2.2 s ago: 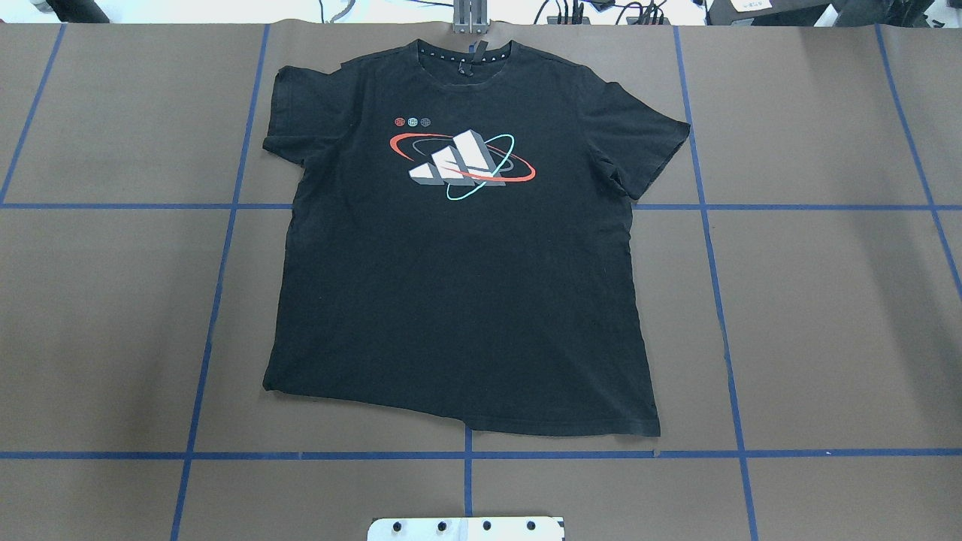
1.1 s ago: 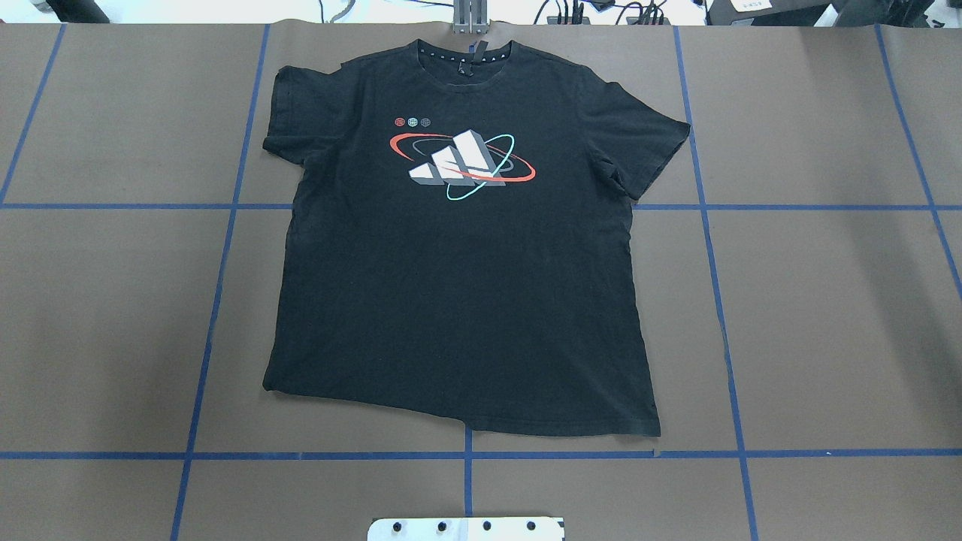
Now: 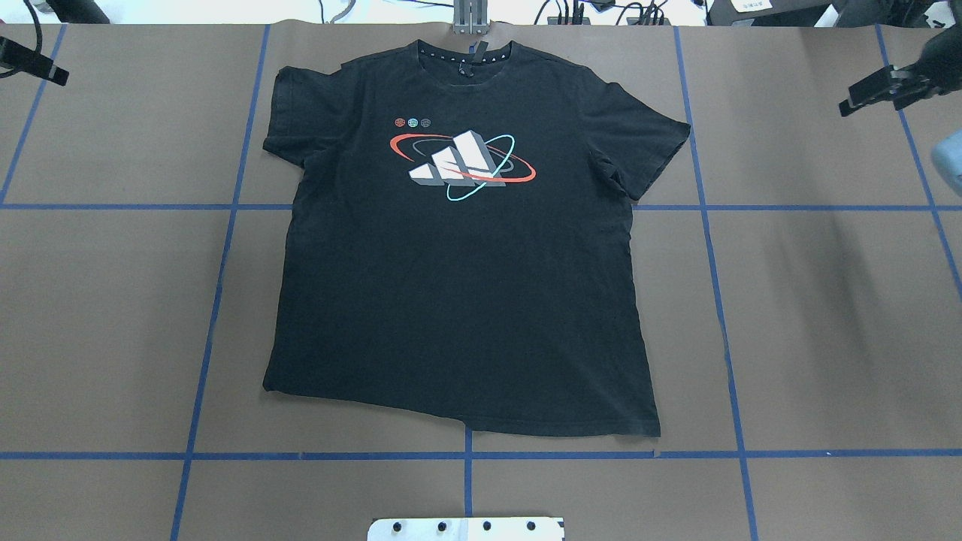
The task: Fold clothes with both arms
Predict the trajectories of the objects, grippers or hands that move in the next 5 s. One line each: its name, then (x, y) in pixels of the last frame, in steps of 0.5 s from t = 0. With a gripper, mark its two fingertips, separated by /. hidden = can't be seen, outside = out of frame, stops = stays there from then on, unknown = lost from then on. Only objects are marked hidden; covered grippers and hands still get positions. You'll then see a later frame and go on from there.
robot's left gripper: (7, 61)/(58, 80) (61, 49)/(109, 62) (85, 49)/(131, 56) stops
robot's right gripper: (847, 110)/(897, 103) (729, 101)/(778, 94) (679, 110)/(722, 101) (669, 127)/(706, 119) (674, 131)/(702, 125) (672, 128)/(696, 123) (675, 129)/(690, 125) (676, 123)/(676, 123) (647, 107)/(647, 107) (570, 104)/(571, 104) (492, 93)/(493, 93)

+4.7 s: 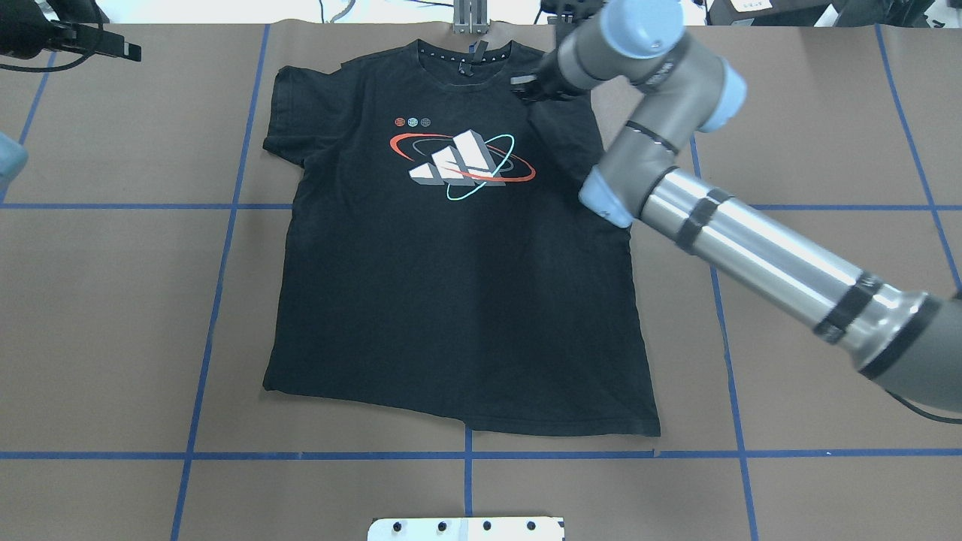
robot's left gripper: (92, 49)/(138, 55) (89, 52)/(135, 58) (91, 52)/(137, 57) (140, 53)/(186, 54) (218, 49)/(265, 45) (240, 56)/(284, 53) (258, 75)/(294, 73) (256, 71)/(290, 70) (264, 66)/(295, 65) (267, 73)/(298, 72) (267, 77)/(297, 76)
robot's right gripper: (524, 99)/(525, 99) (489, 92)/(489, 92) (481, 92)/(508, 93) (511, 70)/(561, 75) (529, 64)/(580, 72) (543, 78)/(594, 87) (545, 80)/(595, 90) (544, 81)/(595, 90) (546, 82)/(596, 92) stops

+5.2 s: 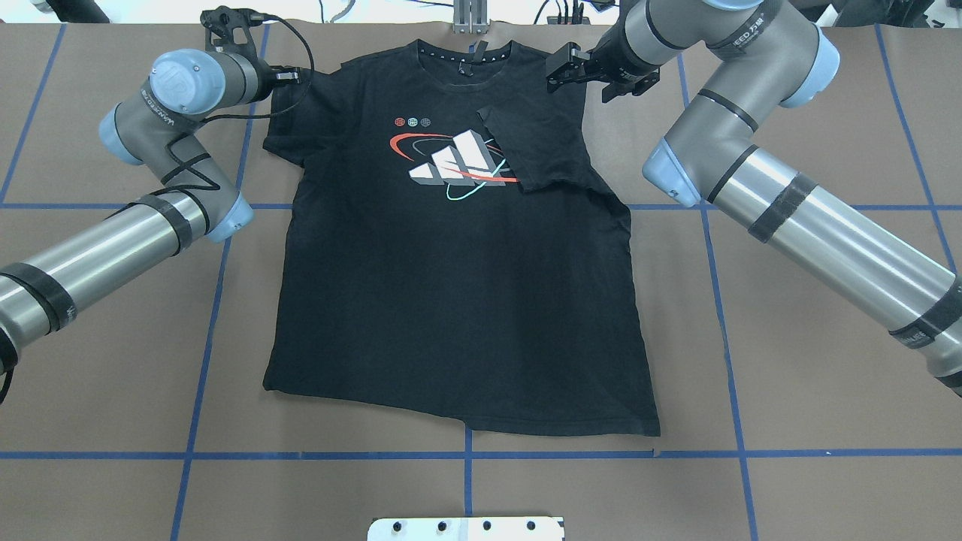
robot's left gripper: (268, 77)/(296, 76) (269, 81)/(295, 80) (271, 83)/(292, 82) (277, 82)/(289, 82) (285, 81)/(286, 81) (295, 64)/(296, 64) (306, 68)/(307, 68) (349, 101)/(350, 101) (383, 83)/(384, 83) (398, 67)/(398, 67) (400, 65)/(404, 63)

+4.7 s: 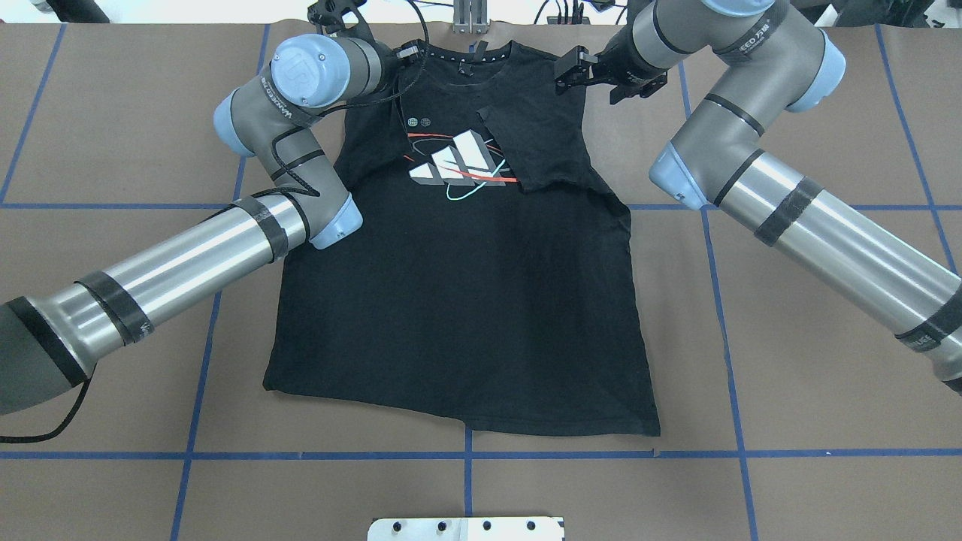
robot's left gripper: (401, 64)/(402, 64) (391, 70)/(415, 59) (388, 74)/(432, 54) (360, 99)/(404, 79) (295, 142)/(342, 122) (251, 183)/(301, 166) (210, 213)/(258, 198) (188, 241)/(231, 230) stops
robot's right gripper: (559, 90)/(609, 99) (562, 90)/(611, 99) (561, 89)/(610, 98) (563, 87)/(613, 96) (612, 99)/(661, 112) (666, 151)/(720, 166) (693, 261)/(749, 270) (662, 343)/(718, 347) (630, 399)/(686, 402) (623, 424)/(679, 424) (625, 427)/(674, 427)

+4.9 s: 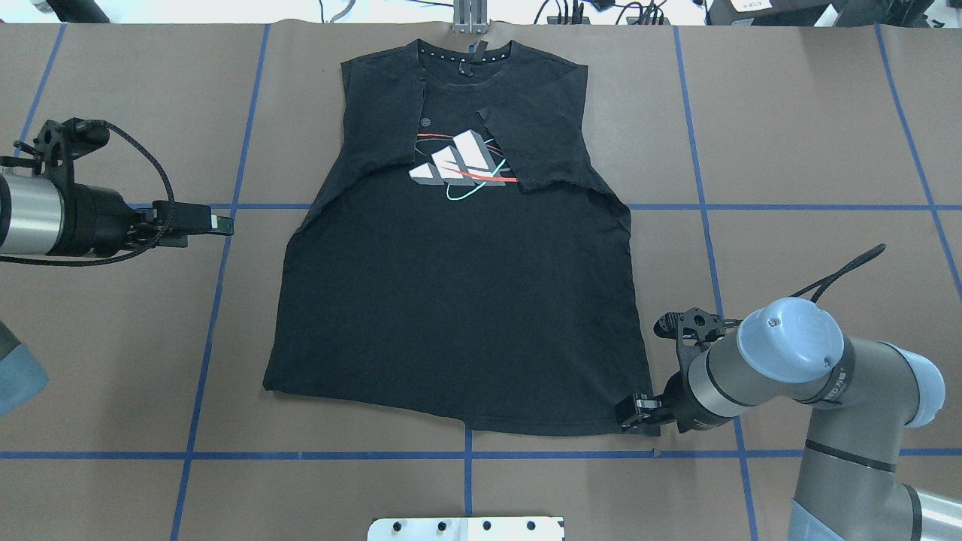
robot's left gripper: (189, 238)/(232, 227) (189, 238)/(231, 227) (188, 238)/(230, 227) (187, 238)/(230, 228) (187, 239)/(230, 228) (187, 238)/(230, 228) (187, 238)/(230, 228) (187, 238)/(230, 228) (187, 238)/(230, 227) (197, 252)/(240, 239) (228, 325)/(272, 309)
robot's right gripper: (624, 426)/(676, 426) (627, 428)/(673, 428) (628, 429)/(672, 429) (629, 430)/(672, 430) (632, 431)/(668, 431) (635, 431)/(665, 431) (643, 431)/(655, 431) (641, 431)/(657, 431) (646, 431)/(647, 431) (634, 422)/(636, 422) (626, 418)/(627, 418)

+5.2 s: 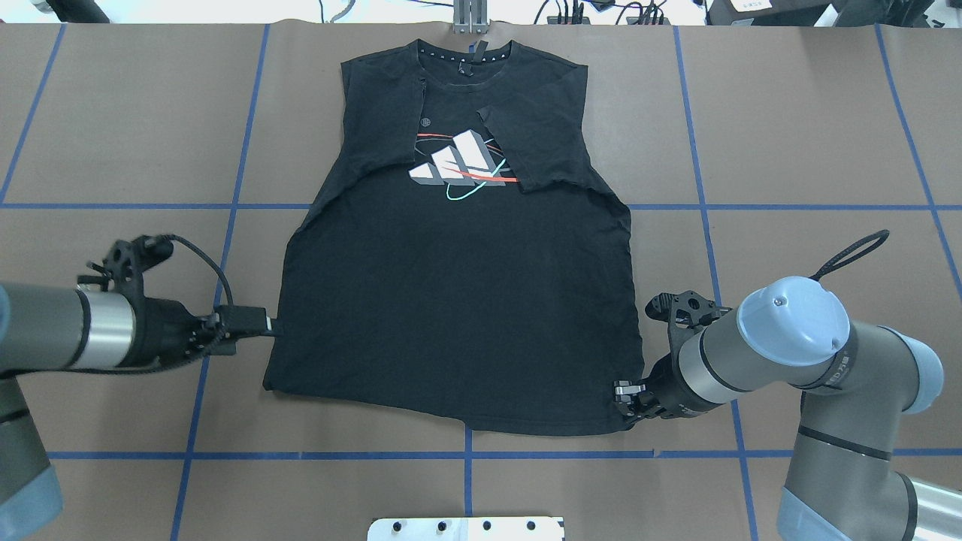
black printed T-shirt: (463, 249) (463, 249) (463, 248) (463, 248) (463, 248) (463, 248) (463, 248) (463, 248) (463, 248) (462, 250) (449, 273)
robot's left gripper: (238, 344)/(282, 327) (248, 360)/(293, 344) (261, 367)/(306, 353) (269, 372)/(313, 358) (272, 374)/(314, 362) (275, 381)/(316, 369) (278, 384)/(317, 373) (288, 383)/(316, 375) (293, 383)/(313, 378) (302, 388)/(304, 387) (278, 409)/(281, 409)
robot's right gripper: (626, 415)/(627, 416) (622, 402)/(623, 402) (622, 398)/(623, 398) (627, 391)/(628, 391) (629, 387)/(630, 387) (629, 385)/(630, 386) (631, 383)/(633, 383) (632, 381)/(634, 381) (633, 380)/(634, 380) (633, 379)/(635, 380) (639, 393)/(640, 394)

